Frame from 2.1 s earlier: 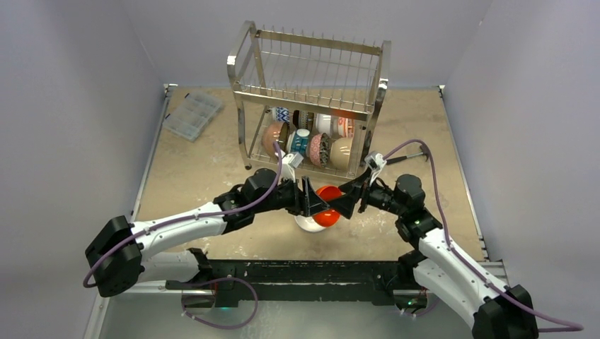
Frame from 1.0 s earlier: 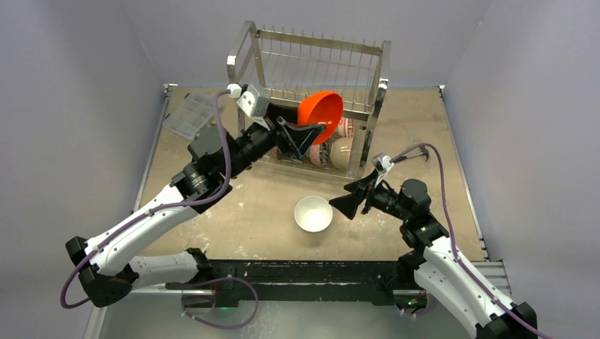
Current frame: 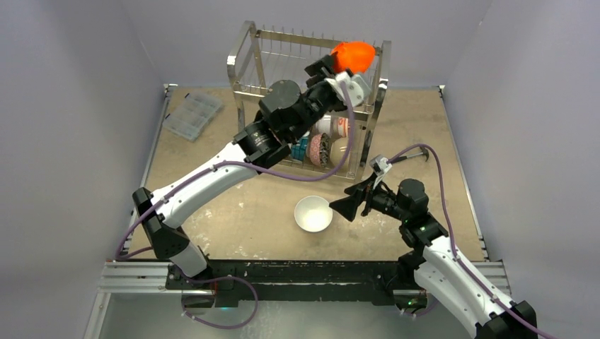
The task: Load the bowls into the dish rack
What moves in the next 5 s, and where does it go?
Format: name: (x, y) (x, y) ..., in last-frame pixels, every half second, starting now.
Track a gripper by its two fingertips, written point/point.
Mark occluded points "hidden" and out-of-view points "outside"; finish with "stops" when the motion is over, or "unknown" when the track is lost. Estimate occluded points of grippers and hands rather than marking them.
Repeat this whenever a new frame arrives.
orange bowl: (353, 59) (358, 88) (355, 82) (355, 91) (354, 93) (353, 93) (350, 96) stops
robot's left gripper: (341, 54)/(357, 76) (352, 78)/(355, 101) (352, 73)/(352, 96) (355, 83)/(352, 105) (355, 85)/(352, 107) (353, 86)/(350, 108) (354, 87)/(349, 116) (350, 87)/(348, 120) (318, 103)/(328, 140) (288, 171)/(306, 199) (275, 197)/(301, 207)
robot's right gripper: (330, 203)/(344, 190) (330, 204)/(344, 190) (330, 204)/(344, 190) (330, 204)/(344, 190) (330, 204)/(344, 190) (330, 204)/(344, 190) (330, 204)/(344, 191) (330, 204)/(344, 191) (330, 204)/(344, 191) (328, 205)/(343, 194) (328, 212)/(342, 204)

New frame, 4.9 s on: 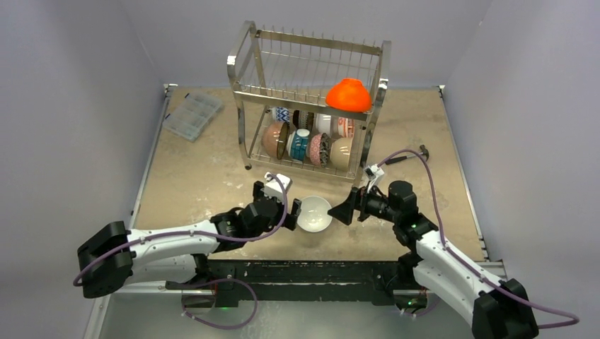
white bowl: (313, 214) (313, 214) (313, 214) (310, 218) (317, 223) (322, 220) (325, 214) stops
robot's left gripper: (275, 196)/(300, 209) (277, 189)/(302, 192) (280, 208)/(298, 204) (293, 209)/(308, 208) (294, 208)/(307, 208) (297, 210)/(309, 211) (305, 217)/(315, 219) (310, 217)/(321, 212) (314, 220)/(325, 215) stops
robot's right gripper: (328, 211)/(342, 203) (326, 214)/(339, 208) (324, 218)/(334, 213) (320, 221)/(326, 219) (324, 219)/(324, 219) (329, 214)/(329, 214) (334, 208)/(335, 208) stops

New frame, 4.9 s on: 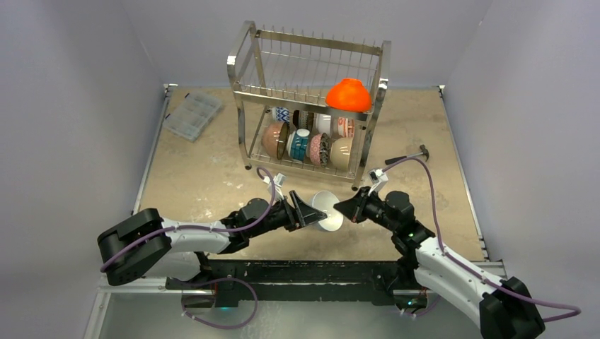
white bowl: (326, 212) (325, 213) (318, 213) (308, 201) (301, 182) (304, 151) (310, 110) (298, 56) (291, 38) (286, 40) (297, 47)
robot's left gripper: (317, 218)/(326, 215) (316, 219)/(325, 216) (307, 218)/(317, 214) (298, 210)/(307, 205) (288, 195)/(298, 191) (293, 158)/(303, 157) (302, 122)/(305, 121) (289, 68)/(293, 65) (281, 47)/(294, 42) (273, 46)/(292, 49) (291, 52)/(311, 68)

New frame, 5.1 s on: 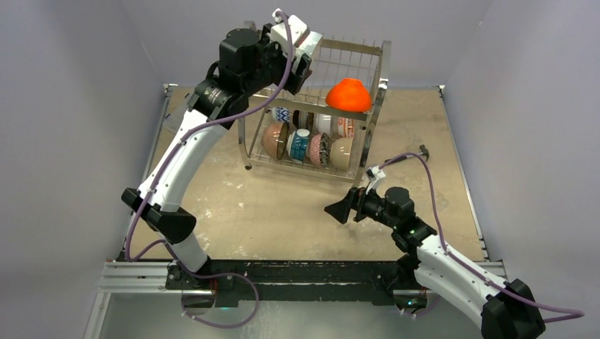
white bowl: (300, 49) (308, 58) (305, 60) (303, 62) (303, 73) (304, 81) (304, 83) (303, 85) stops
robot's left gripper: (290, 52)/(311, 70) (294, 55)/(311, 79) (289, 55)/(303, 80) (290, 55)/(301, 82) (291, 69)/(298, 96) (295, 75)/(299, 101) (297, 77)/(299, 103) (295, 78)/(298, 103) (295, 75)/(299, 108) (290, 78)/(298, 112) (261, 118)/(282, 149)

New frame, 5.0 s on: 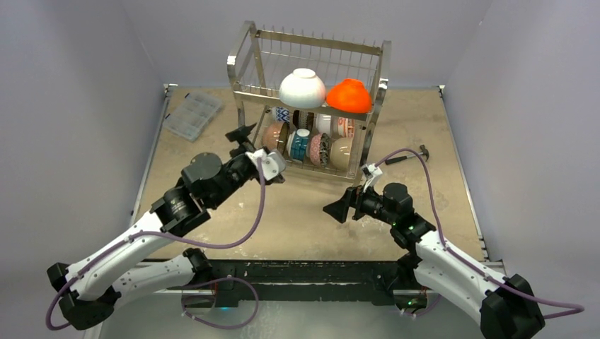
robot's left gripper: (260, 124)/(281, 154) (261, 173)/(285, 190) (267, 192)/(291, 202) (241, 173)/(265, 175) (219, 166)/(246, 163) (203, 164)/(231, 158) (192, 173)/(221, 165) (196, 168)/(224, 165) (198, 164)/(225, 163) stops
robot's right gripper: (324, 208)/(339, 200) (324, 208)/(339, 200) (323, 207)/(339, 199) (330, 193)/(350, 187) (352, 174)/(376, 175) (380, 159)/(403, 167) (395, 153)/(419, 162) (400, 155)/(426, 162) (395, 155)/(421, 159) (387, 165)/(412, 167) (387, 142)/(414, 142)

